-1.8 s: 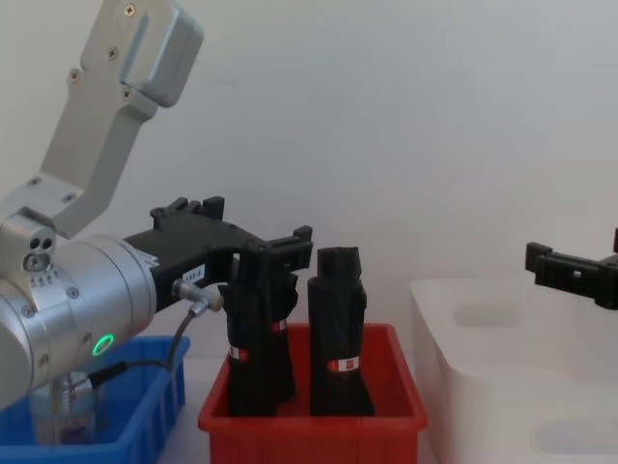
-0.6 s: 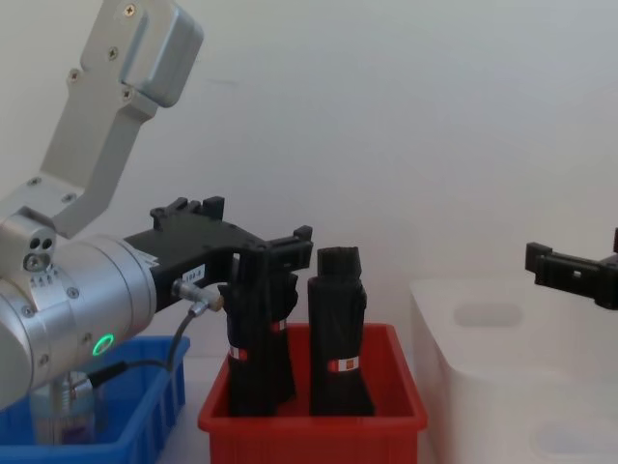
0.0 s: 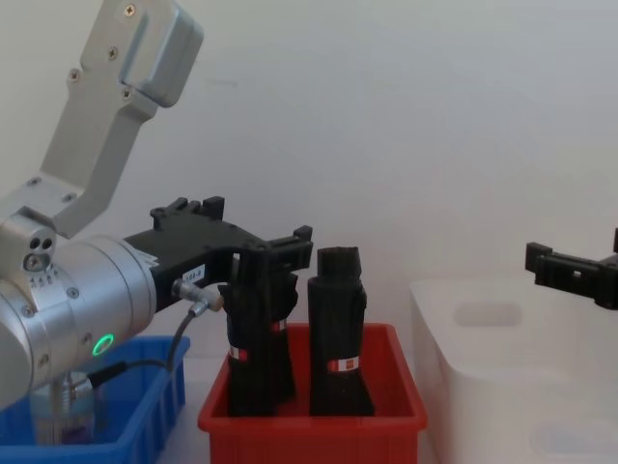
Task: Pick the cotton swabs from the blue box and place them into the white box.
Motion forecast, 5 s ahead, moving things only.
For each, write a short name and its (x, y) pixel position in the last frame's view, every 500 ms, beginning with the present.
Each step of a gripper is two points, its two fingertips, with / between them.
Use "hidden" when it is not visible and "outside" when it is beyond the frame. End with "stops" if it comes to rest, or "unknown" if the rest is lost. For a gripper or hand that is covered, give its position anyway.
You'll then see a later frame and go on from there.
right gripper: (533, 256)/(616, 241) (533, 256)/(616, 241) (532, 256)/(616, 240) (484, 276)/(558, 255) (436, 295)/(499, 271) (391, 313)/(444, 283) (357, 322)/(407, 286) (333, 322)/(385, 284) (316, 322)/(365, 287) (311, 317)/(349, 287) (309, 306)/(342, 278)

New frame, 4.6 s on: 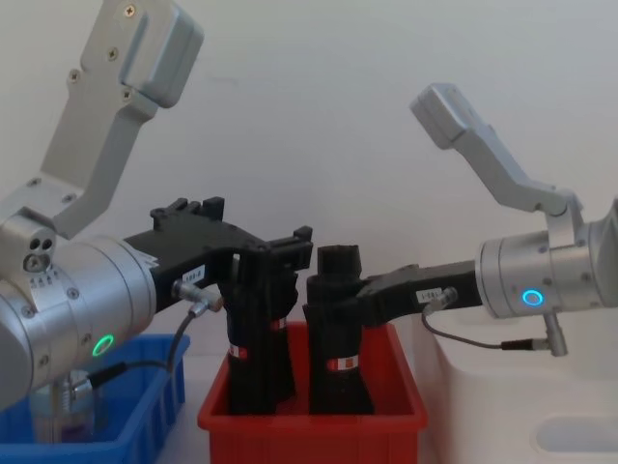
black folded umbrella: (338, 358) (334, 347) (330, 337) (325, 327) (345, 258) (401, 188) (469, 160) (552, 310) (583, 403) (582, 425) (582, 425)
left gripper: (214, 207)/(304, 237) (214, 207)/(304, 237) (214, 207)/(304, 237) (214, 207)/(304, 237) (214, 207)/(304, 237) (214, 207)/(304, 237) (214, 207)/(304, 237) (214, 207)/(304, 237) (214, 207)/(304, 237) (200, 206)/(286, 238) (159, 227)/(238, 261)
right gripper: (310, 316)/(346, 287) (309, 303)/(342, 276) (307, 290)/(337, 265) (306, 276)/(333, 253) (337, 205)/(361, 184) (397, 134)/(426, 114) (458, 88)/(496, 68) (495, 139)/(547, 117) (514, 173)/(582, 148) (520, 185)/(595, 158) (522, 188)/(599, 160)

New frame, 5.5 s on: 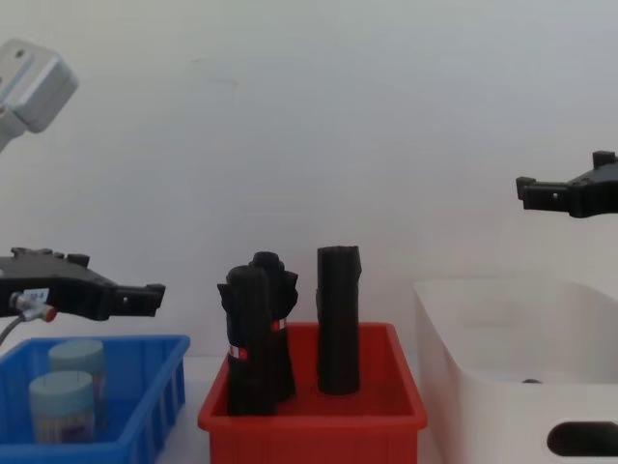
left gripper: (80, 264)/(156, 295) (38, 306)/(114, 337) (36, 329)/(112, 358) (40, 354)/(115, 380) (21, 372)/(98, 396) (18, 378)/(96, 401) (21, 383)/(98, 404) (23, 387)/(100, 408) (34, 379)/(103, 397) (46, 371)/(105, 386) (51, 367)/(107, 381)

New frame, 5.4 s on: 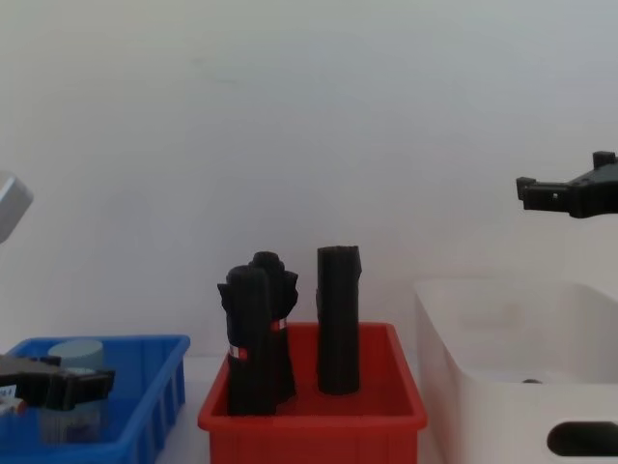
cotton swab jar with blue lid: (71, 415) (75, 388) (79, 360) (89, 313) (113, 251) (133, 211) (149, 187) (167, 170) (187, 160) (199, 146) (210, 141)
left gripper: (52, 366)/(107, 380) (55, 337)/(111, 350) (58, 307)/(114, 320) (67, 258)/(123, 271) (88, 196)/(145, 210) (107, 156)/(164, 170) (123, 130)/(180, 145) (141, 111)/(197, 127) (161, 102)/(218, 117) (174, 85)/(232, 102) (185, 79)/(243, 97)
right gripper: (522, 188)/(600, 161) (522, 188)/(600, 161) (522, 188)/(600, 161) (513, 188)/(589, 159) (471, 182)/(541, 151) (415, 174)/(478, 141) (365, 178)/(421, 141) (316, 191)/(367, 147) (263, 207)/(308, 156) (246, 214)/(293, 162) (238, 212)/(287, 161)

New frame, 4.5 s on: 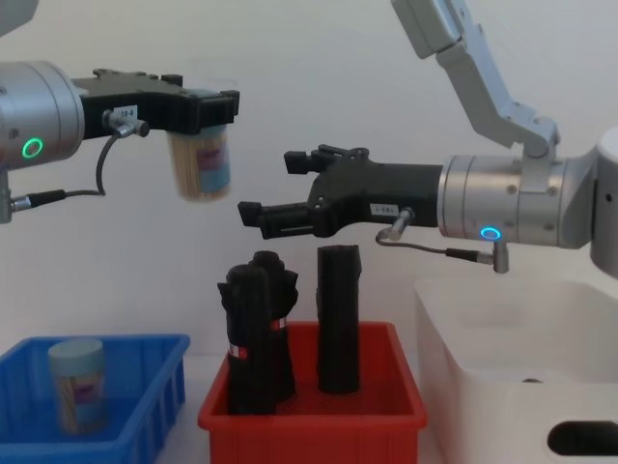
cotton swab jar with blue lid: (199, 146) (210, 141) (225, 143) (240, 145) (249, 147) (253, 147) (256, 147) (263, 146) (305, 147) (389, 142) (487, 160)
left gripper: (174, 85)/(232, 102) (185, 79)/(243, 97) (201, 83)/(259, 100) (217, 87)/(275, 104) (226, 89)/(283, 107) (230, 92)/(287, 110) (227, 92)/(294, 113) (221, 91)/(300, 116) stops
right gripper: (246, 214)/(293, 162) (238, 212)/(287, 161) (231, 207)/(282, 160) (224, 202)/(278, 158) (223, 196)/(275, 158) (225, 190)/(274, 158) (227, 187)/(274, 157) (235, 186)/(281, 156) (279, 185)/(325, 156) (361, 178)/(412, 152) (454, 191)/(513, 170)

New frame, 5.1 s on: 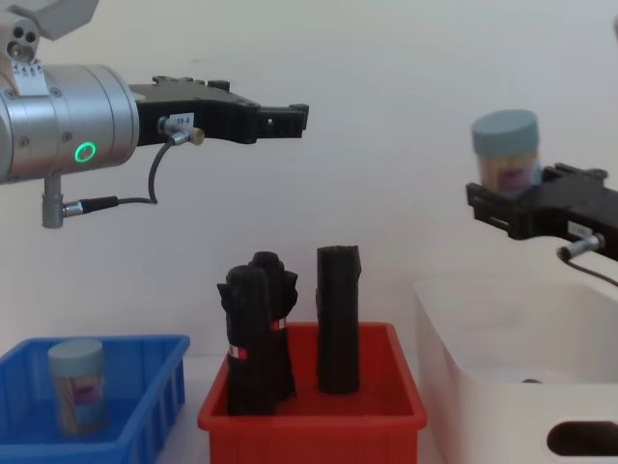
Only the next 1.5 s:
cotton swab jar with blue lid: (508, 164) (534, 215) (502, 311) hidden
right gripper: (473, 194)/(534, 175) (497, 238)/(559, 228) (469, 258)/(522, 245) (456, 265)/(519, 248)

